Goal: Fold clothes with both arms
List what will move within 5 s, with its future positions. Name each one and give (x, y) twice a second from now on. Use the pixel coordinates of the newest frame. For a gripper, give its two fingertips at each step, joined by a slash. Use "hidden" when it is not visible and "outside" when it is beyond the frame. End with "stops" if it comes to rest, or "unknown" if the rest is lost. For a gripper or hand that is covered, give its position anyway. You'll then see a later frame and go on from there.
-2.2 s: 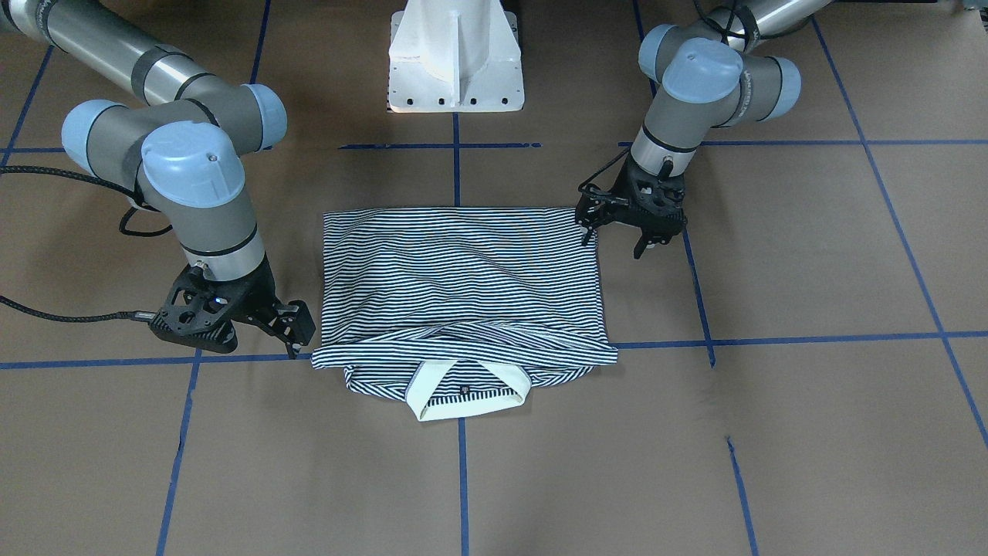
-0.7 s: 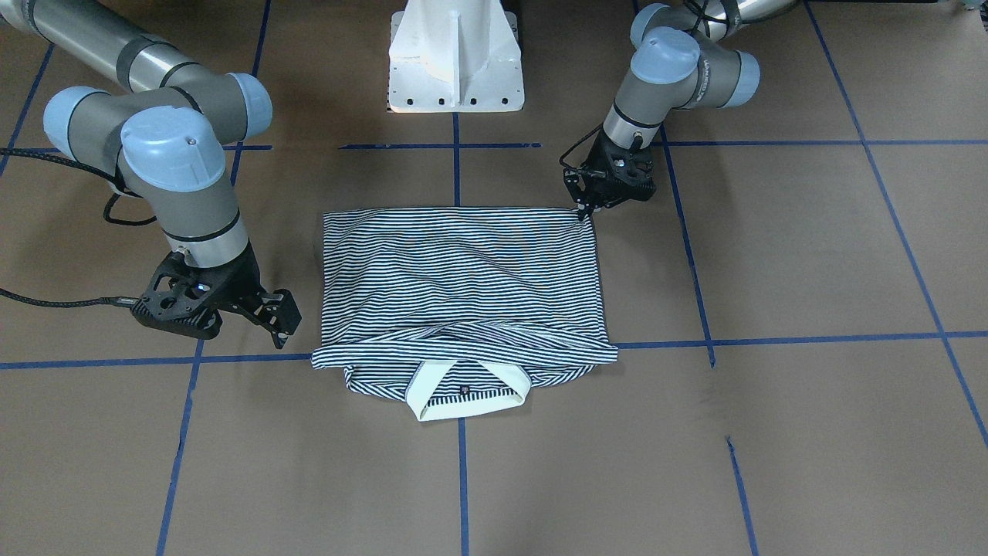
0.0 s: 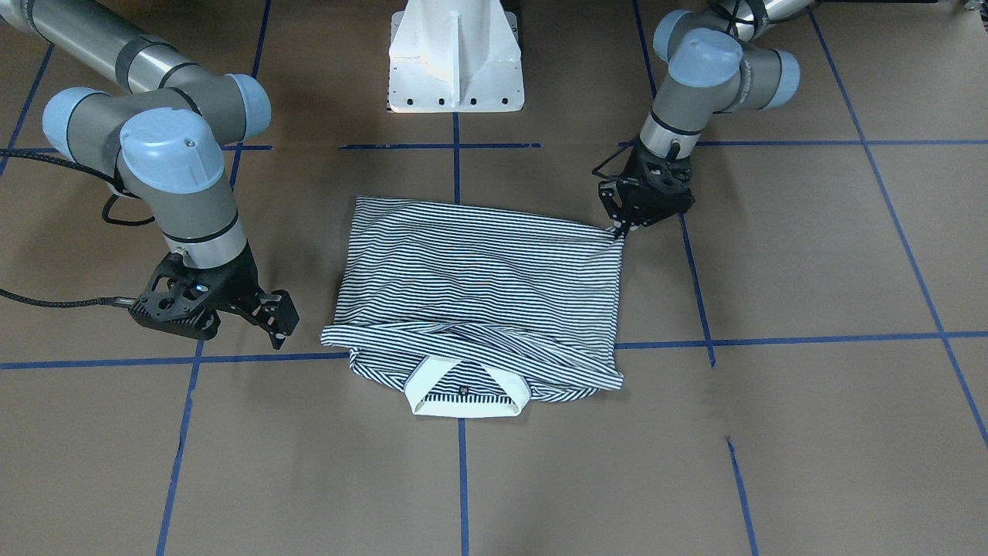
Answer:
striped shirt with white collar: (480, 304) (515, 344) (551, 384) (554, 386) (556, 386) (556, 386) (556, 386) (551, 386) (527, 379) (468, 361) (441, 353)
robot's left gripper: (617, 243)/(616, 243) (677, 359)/(676, 359) (697, 471)/(696, 470) (740, 466)/(697, 452) (731, 443)/(670, 421) (721, 436)/(661, 415) (721, 435)/(661, 415) (720, 434)/(660, 414) (712, 431)/(653, 410) (702, 424)/(644, 402) (698, 420)/(640, 397)
robot's right gripper: (278, 345)/(219, 331) (280, 344)/(221, 329) (282, 342)/(225, 325) (323, 332)/(272, 310) (395, 372)/(367, 353) (433, 395)/(405, 375) (440, 384)/(414, 365) (432, 376)/(426, 372) (405, 364)/(402, 362) (347, 311)/(344, 310) (331, 286)/(320, 281)

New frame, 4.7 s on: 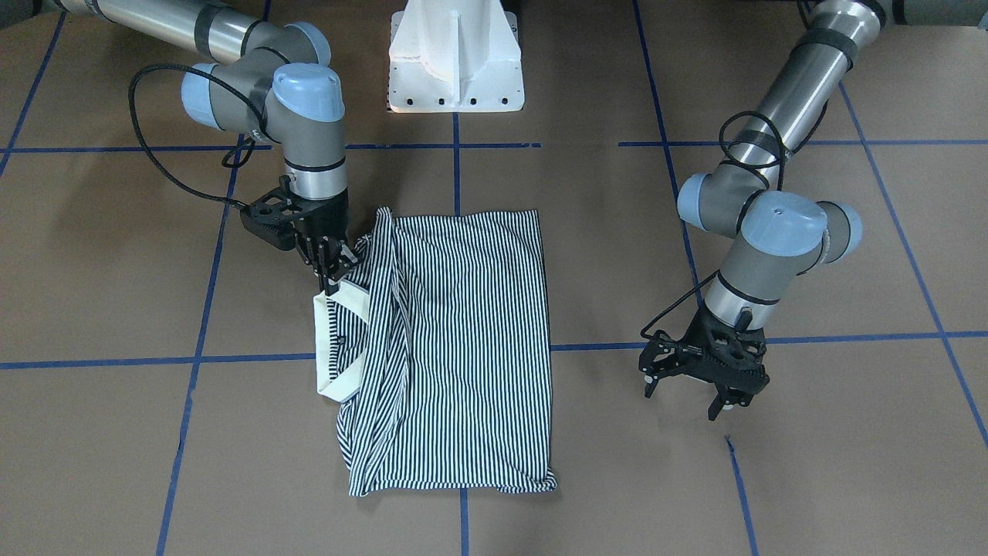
robot's left gripper: (701, 422)/(643, 400) (697, 418)/(640, 395) (700, 411)/(643, 388) (700, 409)/(643, 387) (701, 409)/(644, 386) (703, 406)/(646, 384) (695, 401)/(639, 380) (690, 391)/(635, 371) (692, 390)/(637, 370) stops
robot's right gripper: (332, 295)/(330, 293) (337, 276)/(313, 266) (371, 232)/(320, 217) (397, 225)/(352, 216) (401, 237)/(374, 232) (385, 239)/(370, 236) (359, 231)/(348, 230) (352, 226)/(352, 226) (390, 245)/(370, 242) (384, 254)/(363, 252) (381, 259)/(367, 257)

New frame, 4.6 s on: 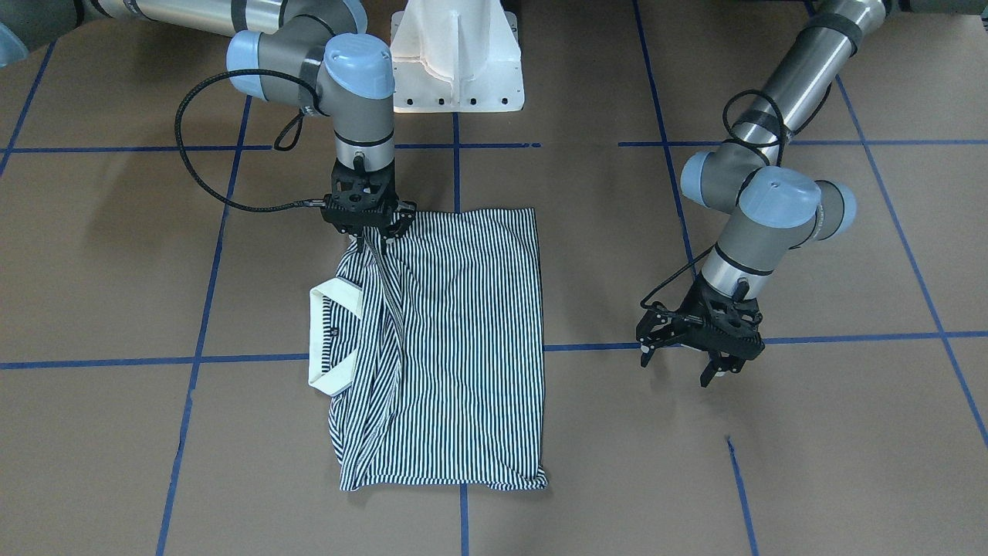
robot's left gripper: (696, 388)/(641, 369) (698, 388)/(643, 368) (697, 388)/(642, 368) (695, 387)/(640, 367) (669, 369)/(614, 348) (573, 271)/(523, 258) (545, 238)/(510, 237) (532, 224)/(504, 225) (517, 216)/(500, 217) (508, 216)/(507, 216) (505, 215)/(505, 215)
robot's right gripper: (383, 254)/(362, 253) (378, 258)/(370, 257) (354, 246)/(353, 246) (337, 247)/(329, 246) (356, 245)/(306, 242) (339, 221)/(291, 220) (333, 221)/(288, 218) (330, 224)/(285, 221) (328, 226)/(283, 222) (328, 228)/(284, 223) (361, 223)/(333, 208)

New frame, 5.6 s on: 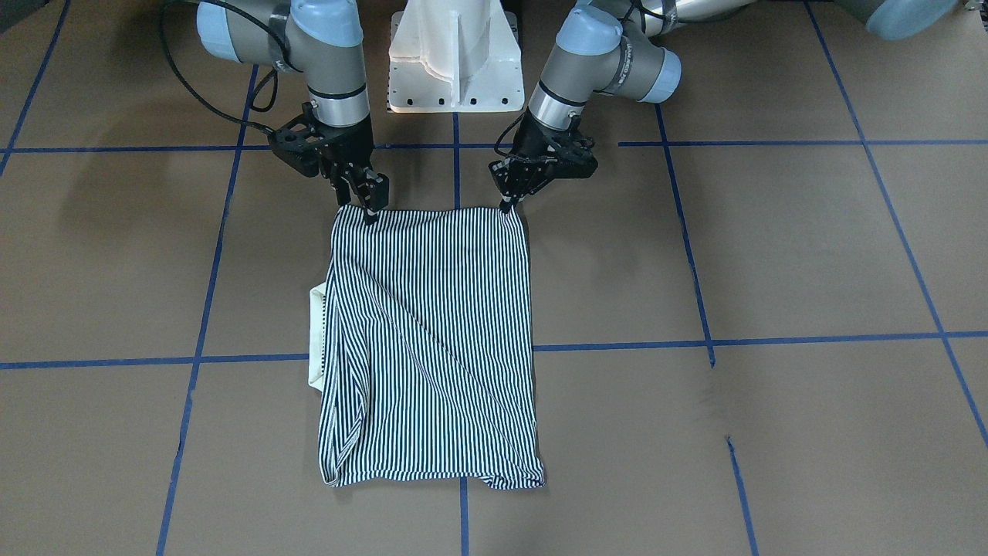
striped shirt with white collar: (428, 346) (428, 346) (428, 346) (428, 346) (428, 346) (428, 345) (429, 345) (433, 325) (439, 288) (445, 251) (446, 248)
robot's left gripper: (503, 214)/(503, 214) (504, 214)/(503, 214) (504, 214)/(504, 214) (504, 214)/(504, 214) (505, 215)/(504, 215) (505, 214)/(504, 215) (504, 214)/(503, 214) (505, 166)/(504, 166) (527, 80)/(526, 80) (526, 142)/(525, 142) (523, 226)/(521, 226)
robot's right gripper: (372, 223)/(347, 205) (374, 235)/(344, 212) (382, 244)/(350, 219) (381, 248)/(350, 223) (377, 247)/(355, 229) (377, 245)/(363, 234) (374, 241)/(372, 239) (384, 197)/(382, 195) (388, 105)/(385, 103) (384, 139)/(381, 137) (390, 230)/(387, 228)

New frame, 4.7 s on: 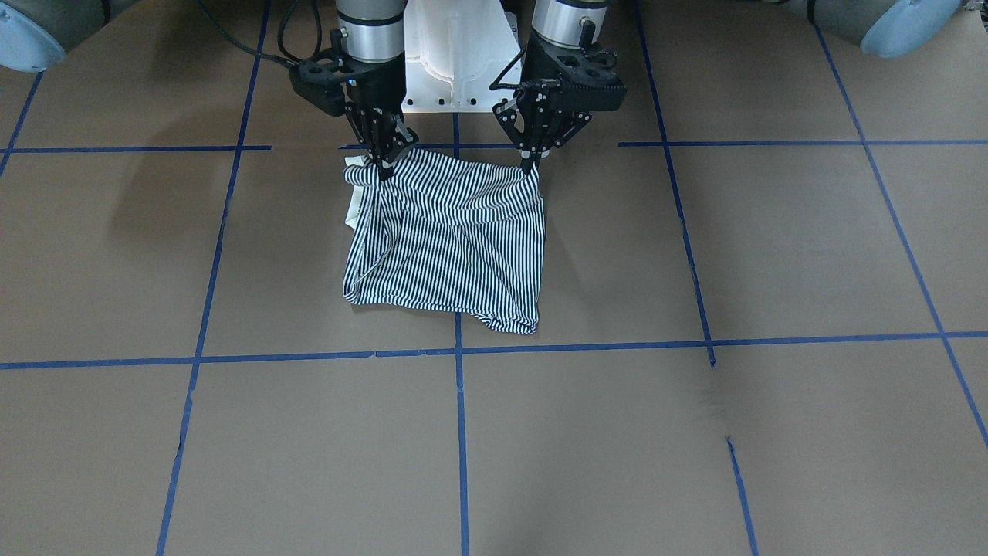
striped shirt with white collar: (448, 236) (446, 255) (445, 264) (446, 264) (446, 264) (446, 264) (444, 272) stops
robot's left gripper: (525, 174)/(523, 174) (520, 261)/(519, 261) (522, 311)/(521, 311) (570, 321)/(538, 316) (623, 319)/(563, 302) (624, 314)/(563, 299) (624, 309)/(563, 294) (622, 305)/(561, 290) (662, 285)/(602, 266) (817, 247)/(747, 223) (963, 222)/(887, 208)
robot's right gripper: (386, 176)/(383, 174) (391, 258)/(389, 256) (387, 285)/(385, 283) (402, 288)/(373, 269) (440, 266)/(393, 245) (449, 283)/(401, 263) (397, 356)/(347, 329) (333, 400)/(277, 373) (223, 374)/(156, 361) (25, 323)/outside outside

